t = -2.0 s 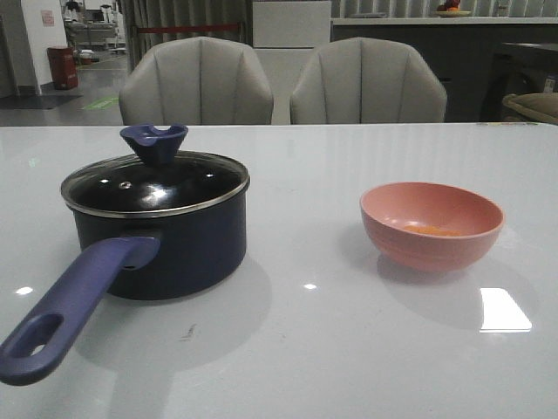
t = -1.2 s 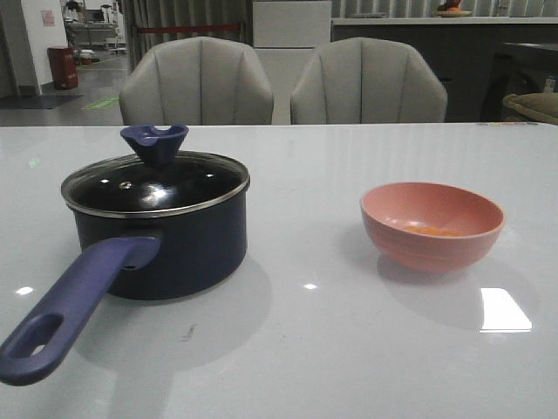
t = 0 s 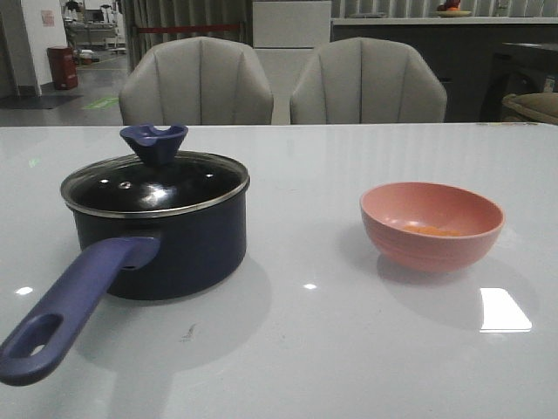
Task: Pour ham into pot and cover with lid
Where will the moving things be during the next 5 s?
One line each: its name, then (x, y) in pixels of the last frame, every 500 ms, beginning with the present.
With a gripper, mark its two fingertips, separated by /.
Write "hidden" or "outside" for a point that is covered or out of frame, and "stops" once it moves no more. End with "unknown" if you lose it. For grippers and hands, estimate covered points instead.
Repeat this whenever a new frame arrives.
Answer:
glass lid with blue knob: (155, 177) (155, 177) (155, 177) (155, 177) (155, 177) (155, 177) (155, 177) (155, 177) (155, 174) (145, 153) (91, 120)
left gripper: outside outside outside outside outside (95, 102)/(183, 105) (110, 130)/(196, 137) (117, 148)/(199, 156) (120, 149)/(195, 155) (110, 127)/(184, 136) (81, 90)/(154, 104)

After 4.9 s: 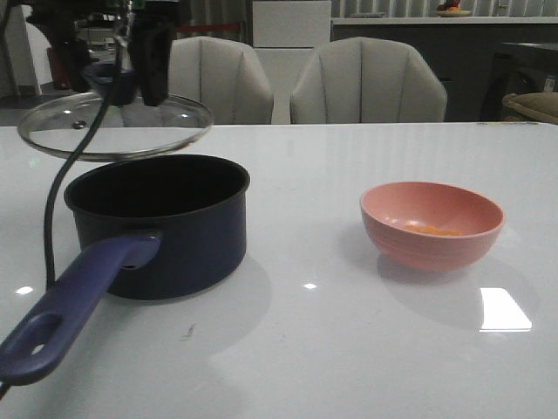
glass lid with blue knob: (115, 120) (17, 134) (7, 220) (7, 247) stops

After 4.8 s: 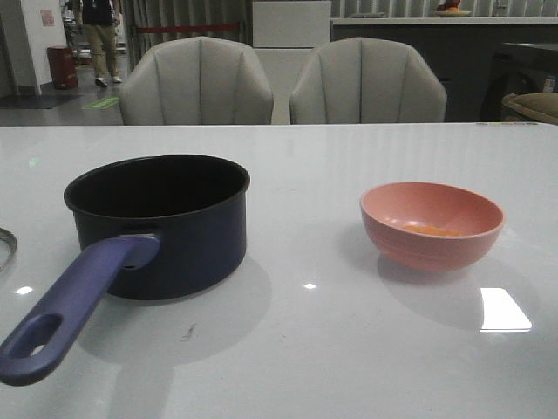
pink bowl: (432, 225) (432, 225) (430, 209) (425, 181) (298, 116) (172, 79) (149, 81) (154, 84) (159, 87) (186, 63) (227, 34)
orange ham slices: (432, 232) (432, 232) (430, 216) (426, 189) hidden (153, 103) (158, 122) (168, 154) (178, 186) hidden hidden
right gripper: outside (481, 187)/(542, 194) (475, 182)/(526, 186) (465, 173)/(498, 174) (342, 114)/(368, 115) (223, 75)/(247, 79) (191, 87)/(214, 92) (181, 107)/(204, 112) (171, 127)/(194, 131) outside outside

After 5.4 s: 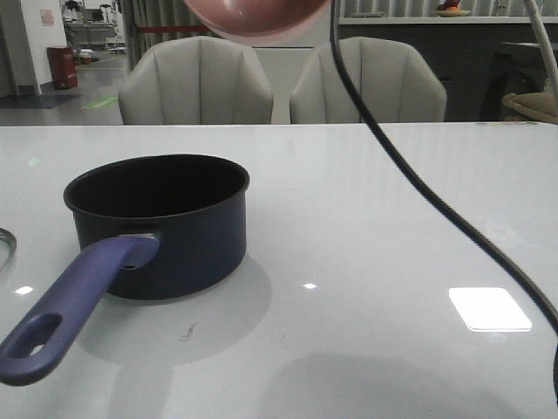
pink bowl: (259, 12) (265, 31) (289, 48) (341, 62) (441, 118) (429, 196) (412, 221) stops
right gripper: outside outside (337, 26)/(365, 33) (385, 57)/(414, 67) (481, 122)/(509, 130) (467, 197)/(493, 199) (447, 227)/(481, 233) (464, 114)/(503, 115) outside outside outside

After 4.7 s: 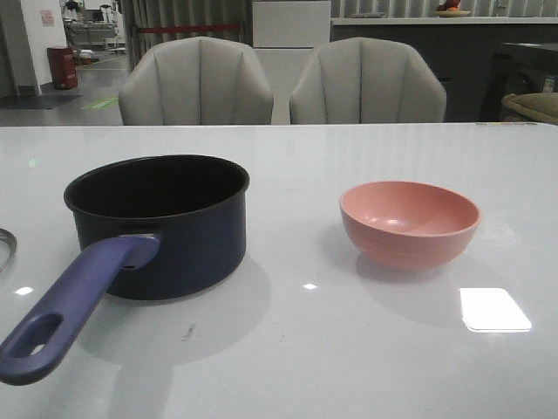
glass lid with blue knob: (7, 250) (7, 250) (7, 250) (7, 250) (7, 250) (7, 250) (7, 250) (7, 250) (7, 213) (7, 176) (63, 129)

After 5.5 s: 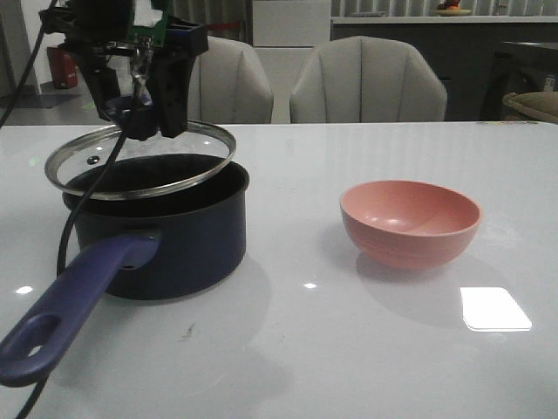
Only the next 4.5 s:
glass lid with blue knob: (140, 155) (149, 168) (154, 176) stops
left gripper: (109, 119)/(173, 135) (119, 134)/(183, 151) (117, 129)/(182, 146) (98, 95)/(167, 110) (11, 53)/(90, 68) outside outside outside outside outside

